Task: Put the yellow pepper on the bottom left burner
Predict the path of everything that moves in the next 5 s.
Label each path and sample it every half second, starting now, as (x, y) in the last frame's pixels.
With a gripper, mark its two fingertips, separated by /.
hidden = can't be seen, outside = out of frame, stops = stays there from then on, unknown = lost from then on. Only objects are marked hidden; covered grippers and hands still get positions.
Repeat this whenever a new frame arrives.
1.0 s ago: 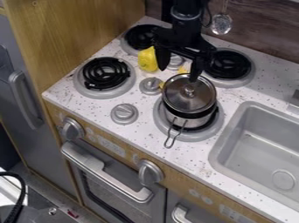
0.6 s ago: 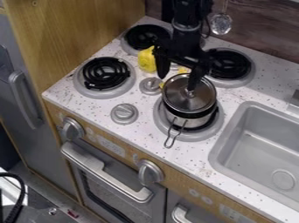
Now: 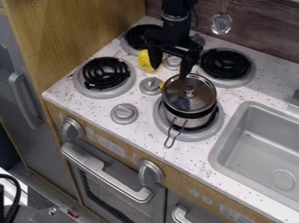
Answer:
yellow pepper: (151, 59) (151, 59) (151, 59) (151, 59) (152, 58) (154, 57) (158, 54) (150, 54) (133, 56) (116, 58) (106, 60)
black robot gripper: (155, 68)/(183, 78) (151, 62)/(178, 72) (145, 57)/(171, 66) (137, 54)/(162, 62) (137, 64)/(161, 70) (141, 69)/(159, 74) (146, 70)/(155, 72) (136, 73)/(142, 74) (118, 77)/(124, 78) (100, 81)/(106, 82) (90, 83)/(96, 84)

